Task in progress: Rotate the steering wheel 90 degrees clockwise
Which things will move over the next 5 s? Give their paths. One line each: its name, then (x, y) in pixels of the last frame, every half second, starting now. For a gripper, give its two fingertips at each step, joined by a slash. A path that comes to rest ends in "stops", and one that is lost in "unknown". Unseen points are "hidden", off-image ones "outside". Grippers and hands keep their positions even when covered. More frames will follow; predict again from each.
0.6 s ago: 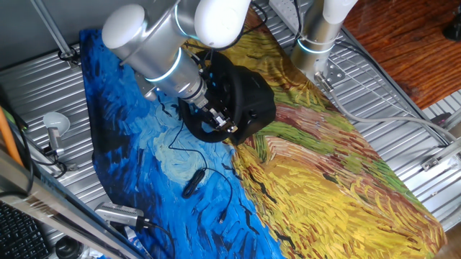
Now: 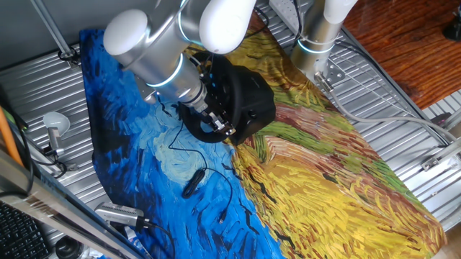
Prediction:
gripper: (232, 130)/(229, 124) (231, 132)/(228, 125) (230, 133)/(227, 127) (229, 134)/(226, 127) (229, 134)/(226, 127) (229, 134)/(226, 128) (228, 134)/(225, 127) (230, 138)/(222, 123) (230, 137)/(222, 122) (235, 129)/(225, 116) (240, 123)/(233, 115)

